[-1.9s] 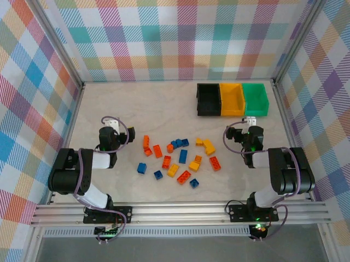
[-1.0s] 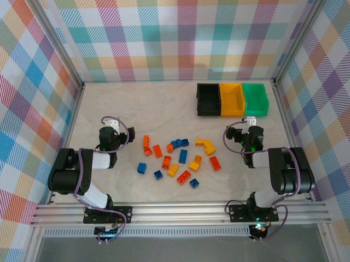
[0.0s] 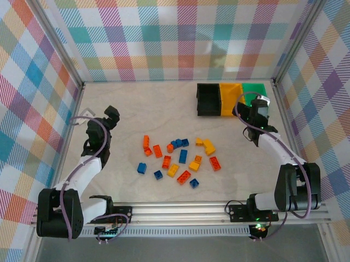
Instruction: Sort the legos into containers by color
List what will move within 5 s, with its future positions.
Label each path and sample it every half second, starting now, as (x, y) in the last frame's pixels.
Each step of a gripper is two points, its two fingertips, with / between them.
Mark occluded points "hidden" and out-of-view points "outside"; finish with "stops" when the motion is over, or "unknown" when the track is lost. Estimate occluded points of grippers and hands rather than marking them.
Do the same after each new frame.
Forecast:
joined black, yellow and green bins: (232, 100) (232, 100) (231, 100) (230, 100) (209, 107) (188, 118) (181, 118) stops
robot's left gripper: (96, 121)/(109, 108) (104, 120)/(113, 106) (124, 121)/(135, 110) (129, 127)/(140, 117) (127, 129)/(138, 119) (122, 131)/(134, 121) (120, 135)/(132, 125) (120, 135)/(132, 125) (124, 136)/(137, 126) (142, 143)/(157, 136) (141, 145)/(157, 138)
robot's right gripper: (240, 106)/(258, 115) (222, 109)/(235, 118) (216, 100)/(228, 104) (214, 100)/(221, 101) (197, 108)/(201, 108) (173, 121)/(177, 121) (167, 119)/(170, 119) (163, 119)/(175, 119) (167, 114)/(182, 113) (206, 146)/(222, 146) (205, 152)/(217, 150)

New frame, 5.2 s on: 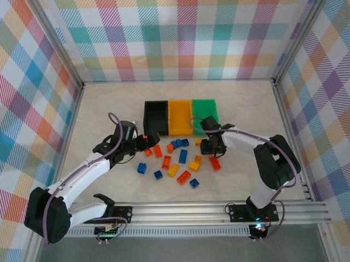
long orange brick: (146, 142) (146, 142) hidden hidden hidden hidden hidden (154, 121) (157, 121) stops
robot's left gripper: (141, 145)/(157, 138) (141, 145)/(156, 137) (135, 148)/(151, 141) (133, 151)/(147, 144) (138, 143)/(148, 141) (142, 142)/(148, 141) (140, 139)/(145, 138) (155, 113)/(157, 112) (149, 119)/(160, 115) (142, 134)/(159, 130) (132, 168)/(149, 164)
robot's right gripper: (205, 151)/(214, 150) (205, 146)/(214, 145) (202, 115)/(210, 116) (198, 112)/(212, 112) (196, 126)/(210, 125) (197, 122)/(210, 122) (198, 125)/(211, 125) (201, 127)/(214, 128) (201, 127)/(216, 128) (201, 131)/(216, 132) (202, 135)/(217, 136)

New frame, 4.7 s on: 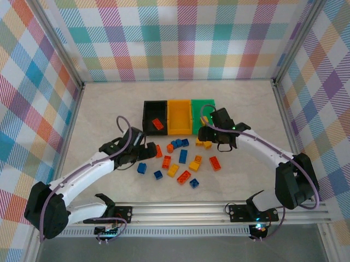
blue square brick: (142, 168) hidden hidden hidden hidden (183, 122) (184, 122) (185, 121) (185, 121) (185, 121) hidden
long blue brick: (183, 156) (183, 156) (183, 156) (183, 156) (183, 156) (183, 156) (183, 156) (183, 156) (185, 156) (185, 146) (181, 121)
robot's left gripper: (135, 154)/(153, 150) (135, 169)/(149, 166) (137, 169)/(144, 167) (152, 142)/(158, 141) (177, 113)/(183, 112) (179, 116)/(190, 115) (168, 117)/(185, 114) (140, 144)/(158, 139) (135, 147)/(153, 141) stops
robot's right gripper: (202, 135)/(217, 136) (202, 135)/(217, 136) (203, 135)/(218, 136) (203, 135)/(218, 136) (205, 136)/(220, 137) (206, 135)/(221, 137) (201, 137)/(216, 138) (180, 149)/(193, 148) (179, 154)/(190, 153) (182, 153)/(188, 152) (177, 118)/(183, 117)

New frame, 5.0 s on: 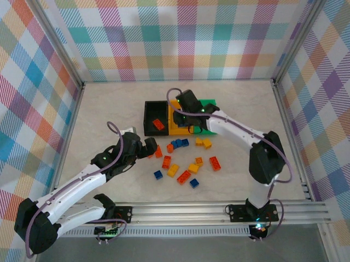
long blue brick: (181, 121) (177, 122) (174, 123) stops
rounded orange brick: (170, 148) (170, 148) (170, 148) hidden hidden hidden hidden hidden (160, 113) (162, 114) (162, 115)
robot's left gripper: (134, 148)/(152, 142) (135, 150)/(153, 144) (136, 150)/(155, 144) (154, 149)/(170, 149) (163, 145)/(174, 147) (167, 145)/(173, 145) (165, 144)/(170, 145) (154, 126)/(159, 126) (155, 110)/(160, 109) (153, 110)/(167, 106) (148, 122)/(165, 116)
robot's right gripper: (177, 117)/(183, 116) (174, 113)/(185, 112) (176, 115)/(190, 113) (188, 136)/(201, 135) (192, 135)/(206, 134) (195, 134)/(209, 134) (195, 134)/(210, 134) (196, 134)/(210, 133) (196, 134)/(211, 134) (197, 134)/(212, 134) (199, 139)/(214, 139)

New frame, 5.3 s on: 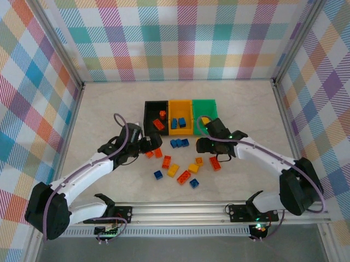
small yellow brick: (199, 162) (199, 162) (199, 162) hidden hidden (201, 123) stops
robot's left gripper: (142, 146)/(159, 139) (141, 148)/(158, 142) (141, 148)/(157, 142) (139, 149)/(155, 142) (137, 151)/(153, 145) (136, 153)/(153, 146) (139, 151)/(154, 146) (141, 152)/(154, 149) (137, 156)/(151, 153) (140, 156)/(146, 155) (147, 136)/(153, 135)
robot's right gripper: (201, 147)/(216, 147) (193, 155)/(208, 153) (195, 159)/(204, 158) (199, 148)/(205, 148) (202, 112)/(207, 112) (196, 114)/(208, 114) (197, 123)/(212, 124) (200, 132)/(214, 132) stops

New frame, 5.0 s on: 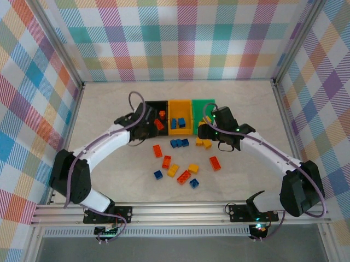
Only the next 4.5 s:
long orange brick: (157, 151) (157, 151) (157, 151) (157, 151) (155, 152) (154, 152) hidden (159, 114) hidden (155, 112)
robot's left gripper: (148, 133)/(154, 132) (152, 117)/(158, 117) (150, 118)/(165, 117) (148, 148)/(164, 144) (150, 151)/(159, 149) (151, 150)/(156, 149) (153, 111)/(158, 109) (150, 113)/(161, 112) (149, 114)/(168, 109) (142, 146)/(160, 141)
robot's right gripper: (201, 132)/(216, 132) (203, 133)/(217, 134) (204, 131)/(219, 132) (205, 134)/(220, 135) (205, 133)/(220, 134) (205, 133)/(220, 135) (205, 135)/(220, 137) (206, 136)/(221, 137) (202, 148)/(217, 148) (207, 159)/(220, 159)

